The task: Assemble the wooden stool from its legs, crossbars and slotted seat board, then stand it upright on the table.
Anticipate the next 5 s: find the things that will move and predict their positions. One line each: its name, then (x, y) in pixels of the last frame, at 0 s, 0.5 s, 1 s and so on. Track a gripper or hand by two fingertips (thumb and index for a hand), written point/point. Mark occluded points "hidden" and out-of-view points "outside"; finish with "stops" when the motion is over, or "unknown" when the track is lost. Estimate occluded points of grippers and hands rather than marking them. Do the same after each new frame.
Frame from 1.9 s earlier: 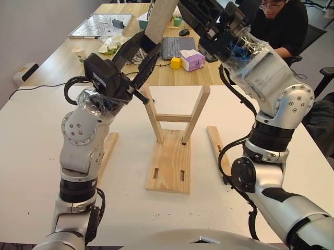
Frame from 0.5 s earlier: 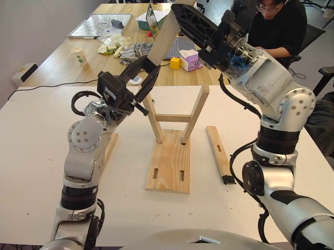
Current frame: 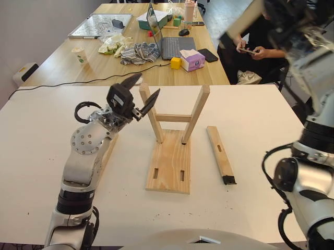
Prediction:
short wooden crossbar with black tip: (244, 20) (241, 111) (227, 132) (229, 130) (231, 131) (235, 135) (236, 137) (238, 137) (239, 136) (238, 137) (238, 108)
slotted wooden stool leg: (220, 154) (220, 154) (220, 153) (221, 152) (224, 151) (230, 152) (232, 153) (232, 153) (232, 153) (231, 153) (224, 126)
left gripper: (142, 73)/(160, 89) (100, 41)/(127, 54) (99, 42)/(125, 55) (100, 43)/(127, 56) (101, 43)/(127, 56) (103, 42)/(129, 55) (103, 42)/(129, 55) (99, 44)/(126, 55) (95, 47)/(122, 58) (93, 51)/(119, 60) (108, 58)/(130, 64)
right gripper: (261, 0)/(269, 0) (244, 101)/(249, 100) (228, 122)/(234, 121) (230, 119)/(235, 119) (231, 121)/(237, 121) (235, 127)/(242, 127) (235, 130)/(242, 130) (236, 139)/(245, 137) (234, 157)/(247, 151) (232, 165)/(245, 158) (231, 145)/(242, 139)

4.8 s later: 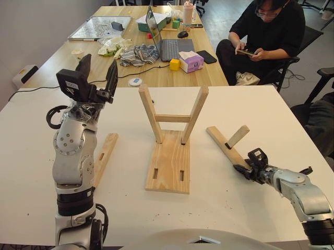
short wooden crossbar with black tip: (237, 137) (240, 64) (242, 7) (245, 18) (248, 27) (249, 30) (240, 49) (218, 135) (214, 149) (209, 162) (208, 168)
slotted wooden stool leg: (230, 153) (217, 87) (203, 36) (190, 47) (178, 56) (175, 56) (174, 64) (171, 65) (159, 95) (147, 125) (147, 150)
left gripper: (90, 54)/(115, 59) (134, 65)/(152, 70) (170, 71)/(184, 75) (179, 56)/(191, 57) (186, 45)/(196, 44) (187, 47)/(194, 47) (185, 54)/(193, 57) (181, 53)/(188, 55) (168, 85)/(174, 91) (156, 117)/(161, 127) (156, 144)/(158, 157)
right gripper: (233, 166)/(244, 159) (228, 114)/(238, 108) (223, 77)/(231, 70) (218, 93)/(226, 79) (215, 106)/(221, 87) (214, 108)/(220, 89) (213, 108)/(213, 86) (235, 60)/(229, 46) (228, 76)/(224, 63) (221, 93)/(220, 80) (219, 101)/(220, 88)

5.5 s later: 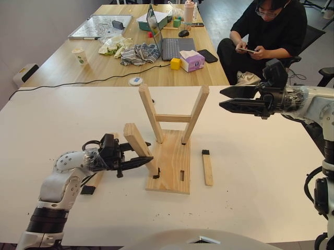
slotted wooden stool leg: (142, 150) (140, 150) (138, 150) (137, 149) (135, 149) (134, 151) (132, 153) (132, 155) (143, 154) (150, 152) (144, 152)
wooden stool seat with attached legs: (172, 143) (172, 143) (172, 144) (171, 145) (171, 146) (171, 145) (170, 144) (169, 143) (168, 143) (166, 142) (164, 140)
left gripper: (151, 144)/(153, 158) (149, 144)/(151, 158) (148, 145)/(149, 159) (148, 146)/(148, 160) (147, 147)/(146, 161) (146, 148)/(145, 163) (144, 150)/(143, 165) (144, 152)/(143, 167) (152, 152)/(152, 167) (157, 150)/(158, 164) (152, 149)/(153, 162)
right gripper: (219, 104)/(219, 92) (219, 106)/(219, 93) (220, 108)/(220, 96) (221, 110)/(221, 99) (221, 112)/(222, 101) (222, 114)/(223, 103) (222, 115)/(223, 104) (222, 117)/(223, 106) (222, 118)/(223, 108) (222, 120)/(223, 109) (221, 122)/(222, 111)

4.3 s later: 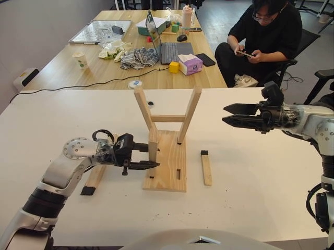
short wooden crossbar with black tip: (208, 168) (208, 168) (208, 168) (208, 168) (208, 168) (208, 168) (208, 168) (211, 160) (219, 141) (241, 56) (197, 49)
slotted wooden stool leg: (153, 152) (147, 152) (141, 151) (136, 151) (138, 154) (139, 156) stops
wooden stool seat with attached legs: (167, 143) (165, 141) (162, 139) (160, 137) stops
left gripper: (159, 150)/(160, 164) (154, 149)/(155, 163) (148, 148)/(151, 161) (143, 149)/(146, 163) (138, 159)/(141, 175) (133, 168)/(136, 187) (122, 168)/(126, 187) (102, 141)/(111, 156) (82, 93)/(99, 103) (96, 49)/(115, 54) (176, 37)/(185, 37)
right gripper: (222, 119)/(223, 108) (221, 121)/(222, 110) (221, 123)/(222, 112) (220, 125)/(222, 114) (218, 128)/(222, 119) (216, 131)/(222, 123) (209, 149)/(220, 142) (206, 164)/(219, 159) (216, 145)/(227, 141) (235, 69)/(247, 69) (194, 63)/(205, 49)

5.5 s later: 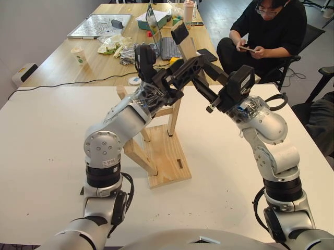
short wooden crossbar with black tip: (190, 55) (167, 60) (144, 66) (107, 104) (78, 135) (83, 140) (88, 145) (86, 144) (87, 144) (87, 145) (89, 147)
left gripper: (196, 56)/(205, 55) (167, 58)/(176, 57) (138, 59)/(147, 58) (102, 99)/(109, 97) (73, 131)/(80, 129) (78, 136)/(84, 134) (83, 141)/(89, 139) (81, 140)/(87, 138) (81, 140)/(87, 138) (83, 142)/(89, 140) (86, 144)/(92, 142)
right gripper: (189, 73)/(199, 60) (195, 74)/(205, 60) (201, 74)/(210, 60) (213, 73)/(223, 62) (222, 73)/(233, 65) (219, 78)/(229, 70) (216, 83)/(225, 74) (214, 86)/(223, 78) (212, 89)/(221, 81) (212, 92)/(220, 83) (211, 94)/(220, 85)
hand on the left: (244, 45)/(241, 51) (243, 45)/(241, 51) (242, 45)/(241, 52) (243, 47)/(241, 52) (244, 48)/(240, 53) (243, 48)/(240, 54) (242, 49)/(239, 55) (244, 47)/(241, 53) (241, 49)/(239, 55) stops
hand on the right: (254, 50)/(249, 52) (255, 51)/(250, 54) (256, 53)/(251, 57) (257, 52)/(252, 56) (258, 52)/(252, 56) (257, 52)/(252, 57) stops

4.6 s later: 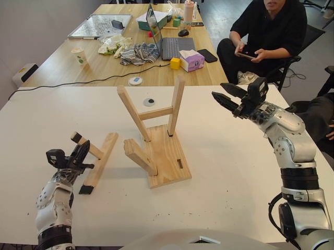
short wooden crossbar with black tip: (87, 145) (89, 148) (91, 149) (92, 149) (92, 149) (81, 131) (51, 87) hidden (141, 168) (134, 170) (134, 170)
slotted wooden stool leg: (99, 163) (99, 164) (99, 165) (100, 165) (100, 165) (94, 147) (77, 103) (122, 5) (89, 13) (69, 124) (88, 149)
left gripper: (83, 142)/(89, 140) (86, 145)/(92, 143) (88, 150)/(95, 148) (89, 158)/(99, 159) (89, 167)/(103, 169) (83, 158)/(99, 160) (66, 122)/(82, 121) (122, 0)/(131, 0) (85, 40)/(97, 37) (58, 139)/(73, 137) (69, 159)/(86, 160)
right gripper: (212, 92)/(220, 84) (211, 94)/(220, 85) (211, 96)/(220, 87) (213, 98)/(221, 90) (214, 100)/(223, 93) (218, 100)/(227, 92) (225, 95)/(235, 88) (217, 85)/(224, 81) (219, 89)/(225, 85) (215, 104)/(220, 101) (212, 111)/(218, 107)

